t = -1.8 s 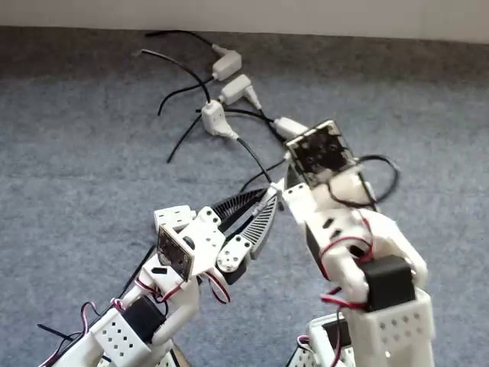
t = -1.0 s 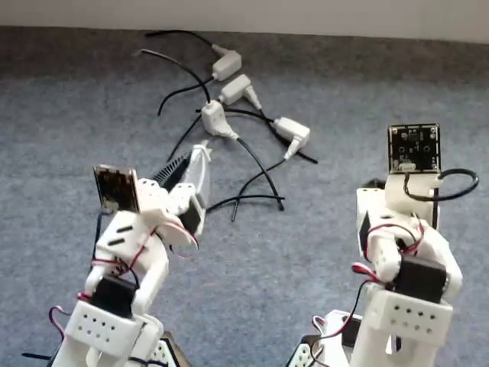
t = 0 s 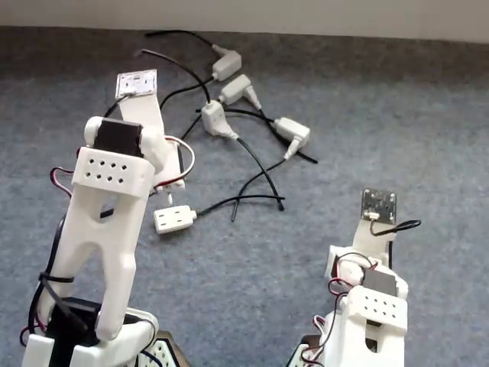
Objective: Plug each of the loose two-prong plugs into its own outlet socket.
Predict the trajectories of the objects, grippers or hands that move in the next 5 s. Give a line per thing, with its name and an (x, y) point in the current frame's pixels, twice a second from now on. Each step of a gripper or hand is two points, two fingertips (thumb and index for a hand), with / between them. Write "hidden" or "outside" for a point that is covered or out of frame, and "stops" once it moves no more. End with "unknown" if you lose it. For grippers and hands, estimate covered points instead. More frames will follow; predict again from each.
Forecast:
white plug with black cord: (165, 191) (163, 215) (161, 218) (159, 212) (156, 212) (157, 213) (156, 213) (156, 217) (155, 223) (155, 223) (151, 221)
left gripper: (161, 187)/(171, 188) (158, 211)/(167, 214) (158, 214)/(167, 217) (155, 208)/(164, 212) (153, 208)/(161, 212) (154, 209)/(162, 213) (154, 210)/(162, 214) (154, 215)/(162, 218) (153, 220)/(162, 223) (152, 220)/(164, 223) (118, 198)/(138, 199)

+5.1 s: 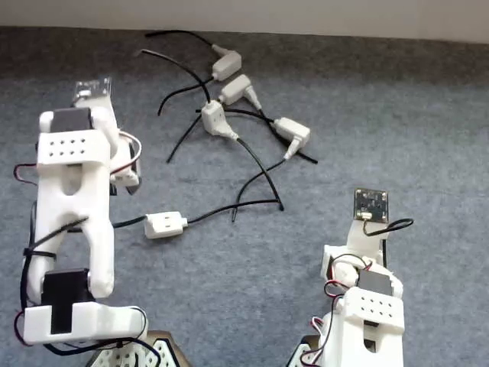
white plug with black cord: (150, 221) (150, 221) (150, 221) (150, 221) (150, 221) (145, 217) (142, 205) (206, 143) (271, 81) (291, 83) (283, 92)
white outlet socket with black cord: (167, 225) (167, 225) (167, 225) (167, 225) (167, 225) (164, 227) (157, 213) (221, 154) (285, 96) (303, 99) (299, 101)
left gripper: (109, 193)/(131, 193) (44, 176)/(75, 173) (8, 207)/(34, 217) (19, 235)/(41, 248) (24, 242)/(46, 255) (26, 245)/(47, 258) (25, 245)/(47, 258) (26, 245)/(47, 258) (26, 245)/(47, 258) (26, 245)/(47, 258) (29, 218)/(54, 228)
right gripper: (348, 255)/(356, 256) (332, 251)/(341, 251) (254, 226)/(265, 220) (193, 246)/(203, 227) (164, 239)/(174, 213) (157, 236)/(167, 216) (152, 221)/(162, 203) (216, 161)/(229, 147) (279, 101)/(295, 90) (296, 103)/(312, 92) (317, 78)/(341, 70)
human hand: outside outside outside outside outside outside outside outside (315, 365)/(329, 354) (315, 363)/(347, 352) outside

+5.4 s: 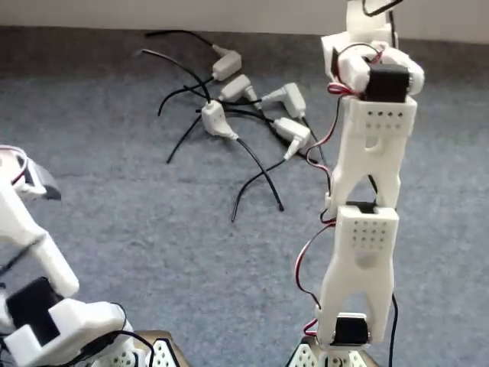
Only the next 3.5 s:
left gripper: (32, 191)/(60, 198) (5, 173)/(57, 153) (56, 233)/(109, 222) (96, 231)/(141, 228) (137, 229)/(173, 234) (138, 236)/(151, 238) (146, 260)/(160, 262) (136, 264)/(150, 265)
right gripper: (337, 50)/(368, 44) (380, 8)/(436, 12) (416, 50)/(486, 64) (378, 135)/(425, 141) (340, 219)/(364, 219) (326, 233)/(344, 231) (316, 252)/(327, 251) (316, 252)/(327, 252)

